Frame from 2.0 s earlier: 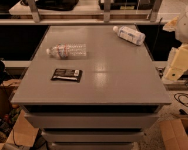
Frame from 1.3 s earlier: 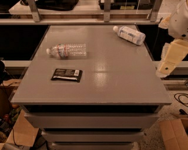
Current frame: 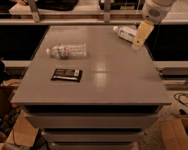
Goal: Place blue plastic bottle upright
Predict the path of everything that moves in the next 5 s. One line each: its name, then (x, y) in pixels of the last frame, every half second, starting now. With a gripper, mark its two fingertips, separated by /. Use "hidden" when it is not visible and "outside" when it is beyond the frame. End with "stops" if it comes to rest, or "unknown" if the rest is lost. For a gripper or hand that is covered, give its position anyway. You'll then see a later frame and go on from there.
robot gripper with yellow fingers: (135, 48)/(143, 19) (132, 47)/(140, 19) (129, 44)/(137, 19) (125, 44)/(133, 20) (123, 45)/(131, 22) (121, 46)/(129, 24) (120, 46)/(128, 25) (119, 46)/(127, 25) (118, 47)/(127, 27) (118, 48)/(126, 28) (120, 47)/(126, 32)

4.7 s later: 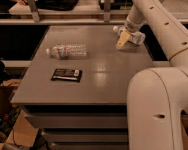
blue-labelled plastic bottle: (130, 35) (126, 38) (125, 38) (125, 35) (124, 30) (123, 25) (121, 20) (117, 21) (114, 23) (114, 24) (116, 25)
robot gripper with yellow fingers: (118, 48)/(127, 28) (121, 46)/(125, 34) (122, 44)/(125, 35) (122, 42)/(125, 32) (121, 37)/(124, 28) (119, 32)/(122, 24) (116, 28)/(120, 20) (112, 29)/(115, 21) (107, 31)/(111, 23) (108, 31)/(112, 24) (110, 33)/(114, 25)

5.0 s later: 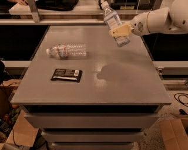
blue-labelled plastic bottle: (116, 25) (119, 28) (121, 30) (121, 31) (121, 32) (123, 33) (125, 35) (127, 36) (129, 37) (130, 39) (131, 39)
robot gripper with yellow fingers: (110, 33)/(114, 25) (113, 37)/(117, 29) (114, 39)/(118, 31) (115, 40)/(118, 32) (115, 41)/(119, 33) (117, 42)/(120, 34) (118, 43)/(122, 36) (120, 45)/(124, 37) (121, 46)/(125, 38) (123, 47)/(127, 39) (124, 47)/(128, 39)

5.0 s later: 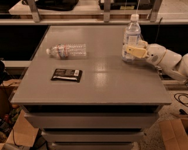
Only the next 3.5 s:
blue-labelled plastic bottle: (131, 39) (132, 38) (132, 39) (133, 40) (135, 41) (135, 40) stops
robot gripper with yellow fingers: (124, 47)/(128, 39) (125, 46)/(129, 38) (126, 50)/(132, 36) (126, 53)/(136, 35) (127, 52)/(137, 34) (131, 50)/(142, 32) (135, 49)/(146, 30) (137, 48)/(149, 29)

